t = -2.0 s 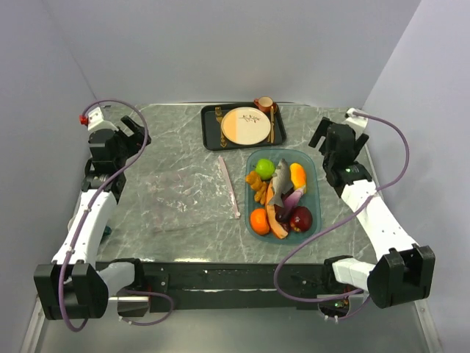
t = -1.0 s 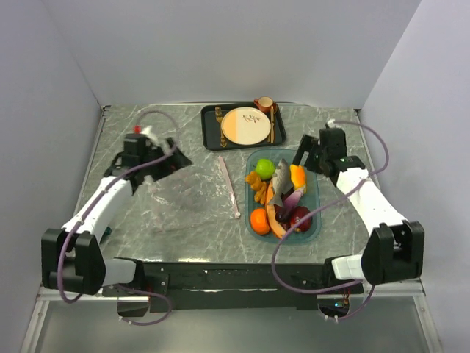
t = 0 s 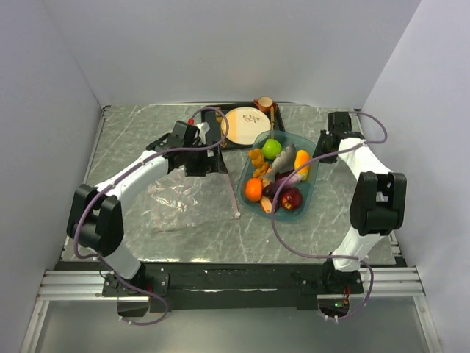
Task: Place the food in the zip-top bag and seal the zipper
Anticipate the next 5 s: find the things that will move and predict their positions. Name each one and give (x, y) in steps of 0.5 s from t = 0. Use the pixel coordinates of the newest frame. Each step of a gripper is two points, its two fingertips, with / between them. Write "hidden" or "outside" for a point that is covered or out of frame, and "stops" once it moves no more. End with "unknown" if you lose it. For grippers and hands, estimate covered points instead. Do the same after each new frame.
red and orange meat slab: (273, 185) (272, 185) (274, 185) (283, 187) stops
orange fruit: (254, 190) (252, 193) (254, 194) (267, 202) stops
purple eggplant: (283, 184) (283, 184) (284, 184) (296, 187) stops
dark red apple: (291, 199) (291, 199) (292, 199) (305, 199) stops
robot's left gripper: (206, 175)/(226, 172) (211, 176)/(231, 172) (240, 183)/(259, 180) (255, 196)/(274, 195) (234, 170)/(258, 169) (212, 177)/(233, 174) (217, 180)/(234, 176) (224, 181)/(232, 180) (228, 178)/(228, 178) stops
robot's right gripper: (315, 159)/(319, 161) (301, 158)/(315, 164) (295, 161)/(308, 167) (296, 161)/(310, 167) (297, 160)/(311, 167) (297, 160)/(310, 167) (295, 161)/(308, 168) (294, 162)/(307, 169) (294, 163)/(307, 170) (289, 167)/(300, 174) (276, 171)/(286, 177)

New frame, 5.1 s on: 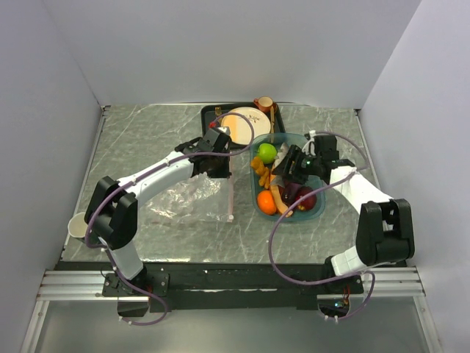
clear zip-top bag: (189, 190) (189, 189) (189, 188) (190, 185) (191, 182) (191, 182) (190, 181) (190, 179) stops
robot's left gripper: (229, 176)/(229, 176) (229, 176)/(229, 176) (229, 175)/(229, 175) (230, 169)/(230, 169) (231, 166)/(231, 166) (228, 167)/(228, 167) (209, 157)/(209, 157) (214, 158)/(214, 158) (218, 158)/(218, 158) (221, 157)/(221, 157) (224, 158)/(224, 158)
robot's right gripper: (272, 172)/(282, 178) (273, 174)/(284, 181) (277, 167)/(285, 173) (246, 168)/(248, 169) (234, 170)/(237, 173) (233, 171)/(233, 171) (233, 169)/(233, 169) (231, 164)/(238, 167) (275, 154)/(284, 160) (282, 169)/(290, 176) (277, 169)/(283, 176)

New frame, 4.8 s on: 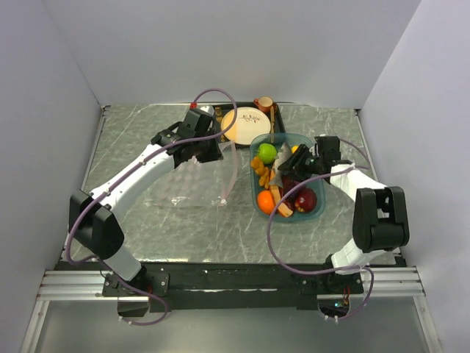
gray toy fish: (283, 163) (283, 163) (283, 162) (286, 159) (265, 168) (249, 175) (237, 176) (226, 172) (219, 174) stops
robot's left gripper: (222, 157)/(222, 157) (224, 158)/(224, 158) (224, 159)/(224, 159) (225, 159)/(225, 159) (225, 161)/(225, 161) (226, 160)/(226, 160) (228, 164)/(228, 164) (229, 166)/(229, 166) (225, 162)/(225, 162) (219, 159)/(219, 159) (219, 158)/(219, 158)
robot's right gripper: (279, 168)/(286, 175) (277, 170)/(280, 173) (278, 169)/(280, 171) (286, 169)/(287, 170) (264, 181)/(265, 181) (250, 194)/(251, 195) (241, 183)/(242, 183) (230, 176)/(231, 176) (226, 165)/(236, 169) (243, 163)/(250, 164) (241, 174)/(249, 175)

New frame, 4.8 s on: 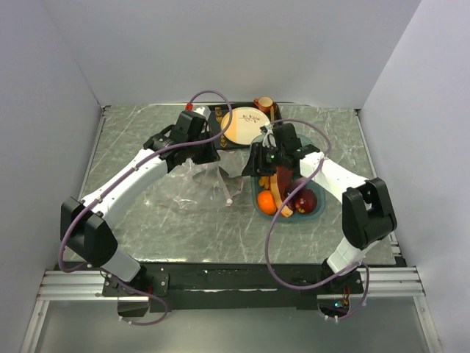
clear zip-top bag: (195, 181) (195, 181) (193, 177) (190, 171) (182, 168) (181, 176) (189, 185) stops
gray toy fish: (217, 174) (217, 174) (212, 171) (200, 171) (179, 182) (169, 193) (172, 199) stops
robot's left gripper: (219, 158)/(219, 158) (219, 158)/(219, 158) (217, 158)/(217, 158) (193, 147)/(193, 147) (179, 134)/(179, 134) (190, 148)/(190, 148) (203, 153)/(203, 153) (207, 155)/(207, 155) stops
robot's right gripper: (242, 174)/(250, 175) (238, 174)/(244, 175) (237, 172)/(237, 172) (227, 154)/(227, 154) (209, 143)/(209, 143) (222, 167)/(222, 167) (231, 169)/(236, 170) (269, 162)/(278, 165) (284, 172)/(294, 176) (281, 173)/(293, 179) (282, 174)/(283, 174)

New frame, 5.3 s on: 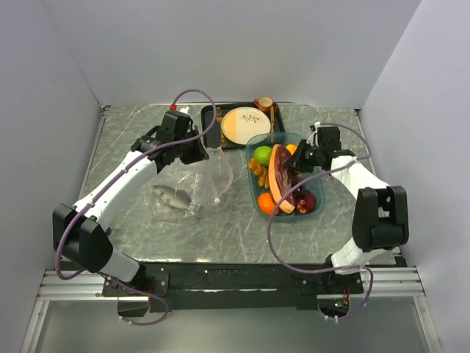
red and orange meat slab: (282, 179) (286, 176) (285, 177) (284, 180) (283, 180) (283, 180) (283, 181) (287, 174) (287, 165) (256, 171) (245, 182)
green apple: (264, 156) (273, 154) (268, 152) (263, 154) stops
robot's left gripper: (208, 157)/(208, 157) (209, 156)/(209, 156) (209, 156)/(209, 156) (210, 158)/(210, 158) (211, 158)/(211, 158) (211, 158)/(211, 158) (212, 159)/(212, 159) (213, 160)/(213, 160) (217, 162)/(217, 162) stops
robot's right gripper: (285, 166)/(285, 166) (289, 163)/(290, 163) (280, 161)/(293, 165) (278, 169)/(296, 174) (285, 186)/(298, 191) (283, 192)/(294, 197) (283, 194)/(291, 198) (286, 196)/(286, 196) (289, 182)/(291, 183) (263, 191)/(264, 191) (257, 200)/(258, 200)

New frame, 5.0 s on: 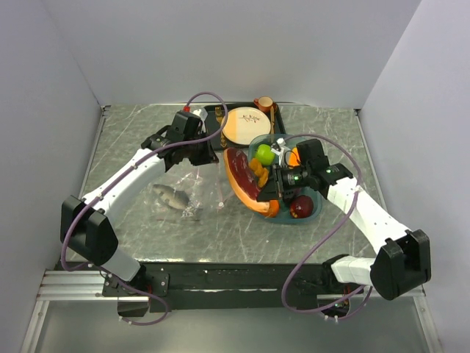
red and orange meat slab: (245, 182) (251, 181) (250, 192) (241, 191) (233, 183) (226, 186) (220, 182) (215, 190) (211, 187) (206, 192) (204, 192)
robot's left gripper: (218, 160)/(218, 160) (217, 160)/(217, 160) (218, 160)/(218, 160) (221, 166)/(221, 166) stops
robot's right gripper: (257, 199)/(258, 199) (266, 201)/(267, 201) (265, 211)/(266, 211) (258, 212)/(258, 212) (245, 192)/(246, 192) (240, 202)/(241, 202) (231, 193)/(232, 193) (231, 198)/(232, 198) (225, 195)/(226, 196) (224, 190)/(232, 191) (232, 195)/(240, 196)

